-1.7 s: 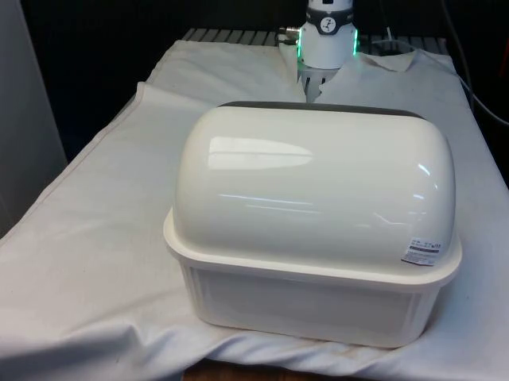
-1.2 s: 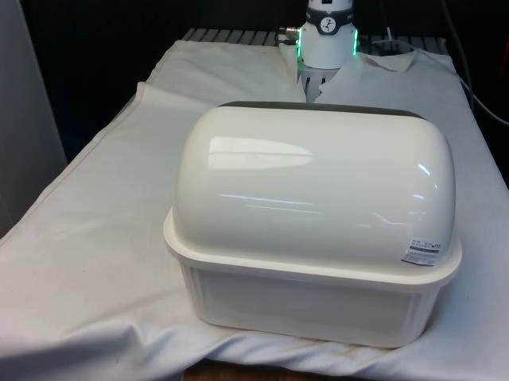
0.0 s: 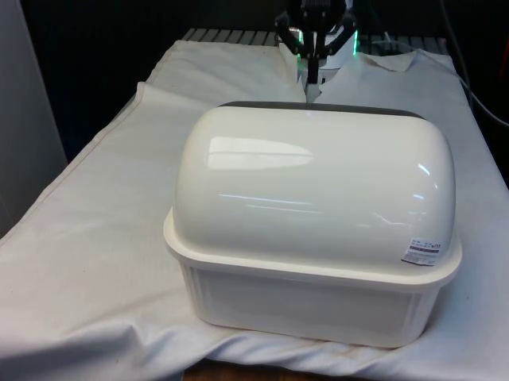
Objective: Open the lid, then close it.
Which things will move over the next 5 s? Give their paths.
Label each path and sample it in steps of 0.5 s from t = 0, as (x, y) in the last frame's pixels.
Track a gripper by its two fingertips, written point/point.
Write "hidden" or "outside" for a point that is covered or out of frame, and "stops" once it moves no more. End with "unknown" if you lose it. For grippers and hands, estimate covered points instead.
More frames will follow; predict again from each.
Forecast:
black robot gripper: (309, 83)/(315, 83) (305, 110)/(310, 110) (306, 129)/(312, 129) (310, 126)/(316, 126) (314, 123)/(320, 123) (318, 129)/(324, 129) (323, 140)/(328, 140) (317, 142)/(323, 142) (312, 144)/(317, 144) (309, 146)/(314, 146) (308, 133)/(314, 133)

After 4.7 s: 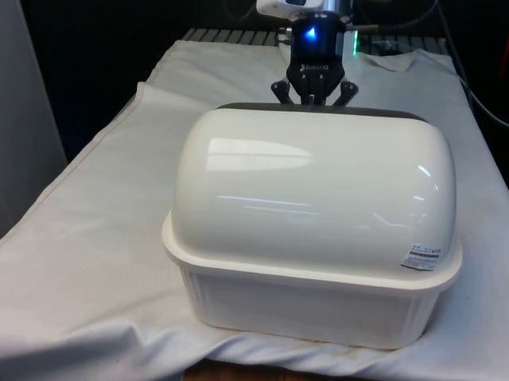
black robot gripper: (309, 146)/(314, 146) (308, 127)/(314, 127) (308, 110)/(315, 110) (309, 100)/(316, 100) (308, 93)/(315, 93) (305, 78)/(313, 78) (305, 78)/(313, 78) (306, 91)/(314, 91) (311, 105)/(320, 105) (321, 108)/(329, 108) (336, 108)/(343, 108)

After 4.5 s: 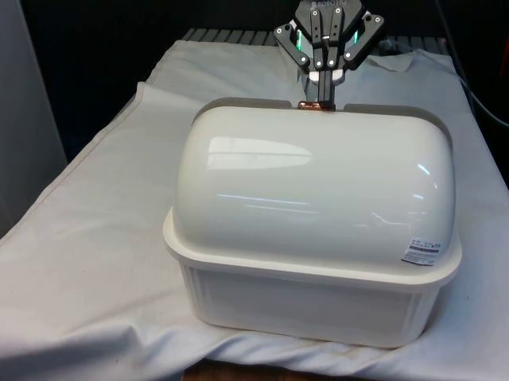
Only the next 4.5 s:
dark translucent lid: (320, 140) (320, 132) (321, 126) (321, 125) (321, 124) (321, 124) (321, 132) stops
black robot gripper: (321, 109)/(329, 109) (337, 108)/(344, 108) (349, 106)/(356, 106) (358, 103)/(365, 103) (366, 100)/(373, 100) (361, 106)/(369, 106) (360, 120)/(367, 120) (361, 121)/(367, 121) (361, 115)/(367, 115) (361, 110)/(367, 110)

